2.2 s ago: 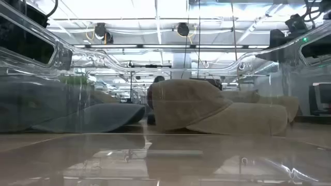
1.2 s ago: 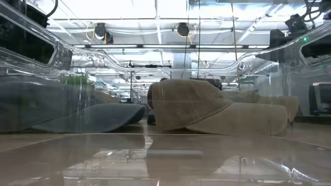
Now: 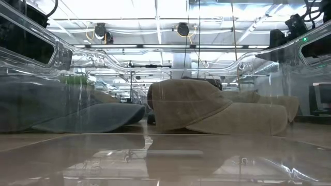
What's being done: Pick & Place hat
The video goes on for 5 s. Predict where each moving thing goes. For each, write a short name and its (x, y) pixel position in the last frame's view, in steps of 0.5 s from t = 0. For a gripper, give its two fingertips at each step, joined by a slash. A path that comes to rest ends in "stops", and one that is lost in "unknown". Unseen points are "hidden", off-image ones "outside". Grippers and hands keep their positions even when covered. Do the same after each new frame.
brown baseball cap: (253, 106) (253, 106) (253, 106) (253, 106) (253, 106) (253, 106) (253, 106) (253, 106) (252, 106) (247, 104) (232, 83)
robot's right gripper: (255, 58)/(255, 58) (255, 58)/(255, 58) (255, 58)/(255, 58) (252, 53)/(252, 53) (251, 44)/(251, 44) outside/(237, 11) (272, 55)/(283, 74) (281, 81)/(300, 92) (262, 97)/(278, 113) (260, 99)/(274, 116) (250, 80)/(250, 81)

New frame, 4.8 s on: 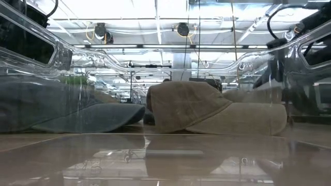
brown baseball cap: (242, 101) (217, 56) (211, 42) (196, 40) (166, 59) (160, 81) (165, 87) (172, 92) (174, 91) (176, 93) hidden
robot's right gripper: (252, 85)/(257, 95) (240, 40)/(240, 41) (231, 24)/(231, 25) (206, 27)/(206, 27) (177, 47)/(177, 47) (172, 70)/(172, 70) (175, 75)/(175, 75) (177, 80)/(177, 80) (173, 75)/(178, 81) (182, 76)/(189, 78) (183, 54)/(189, 53)

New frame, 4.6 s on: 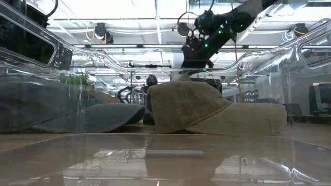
robot's right gripper: (181, 71)/(188, 72) (184, 57)/(187, 57) (181, 75)/(181, 75) (184, 96)/(184, 96) (186, 89)/(186, 89) (196, 101)/(196, 101) (186, 93)/(186, 93) (190, 103)/(190, 103) (187, 68)/(187, 68) (208, 28)/(207, 29) (233, 56)/(216, 68)

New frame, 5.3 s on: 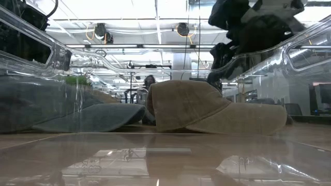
brown baseball cap: (212, 110) (212, 110) (211, 110) (210, 111) (209, 111) (208, 110) (209, 110) (209, 96) (204, 67) (197, 47) (187, 35)
robot's right gripper: (228, 78)/(212, 82) (222, 91)/(208, 94) (219, 95)/(209, 96) (214, 95)/(214, 95) (214, 94)/(214, 94) (214, 94)/(214, 94) (216, 93)/(216, 93) (216, 79)/(216, 79) (214, 50)/(214, 50) (208, 37)/(207, 37) (192, 13)/(192, 13)

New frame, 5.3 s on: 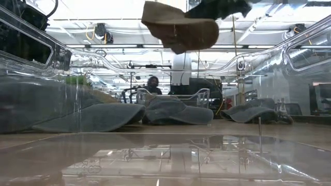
brown baseball cap: (180, 27) (177, 50) (174, 72) (171, 86) (169, 88) (172, 91) (177, 99) (173, 97) stops
clear plastic bin: (173, 104) (173, 104) (173, 104) (173, 104) (173, 104) (175, 104) (180, 104) stops
robot's right gripper: (184, 15)/(184, 15) (176, 14)/(176, 14) (175, 60)/(175, 60) (176, 79)/(176, 79) (172, 76)/(172, 76) (179, 83)/(179, 83) (180, 90)/(180, 90) (177, 87)/(177, 87) (177, 70)/(177, 70) (180, 63)/(180, 63) (179, 90)/(179, 90)

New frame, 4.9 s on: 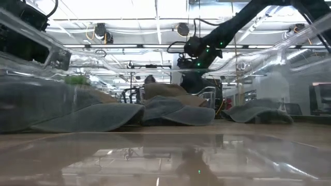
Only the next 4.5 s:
robot's right gripper: (181, 91)/(181, 91) (175, 82)/(175, 82) (181, 90)/(181, 90) (177, 85)/(177, 85) (187, 85)/(187, 85) (191, 102)/(191, 102) (193, 103)/(193, 103) (187, 82)/(187, 82) (209, 84)/(209, 84) (210, 97)/(210, 97)

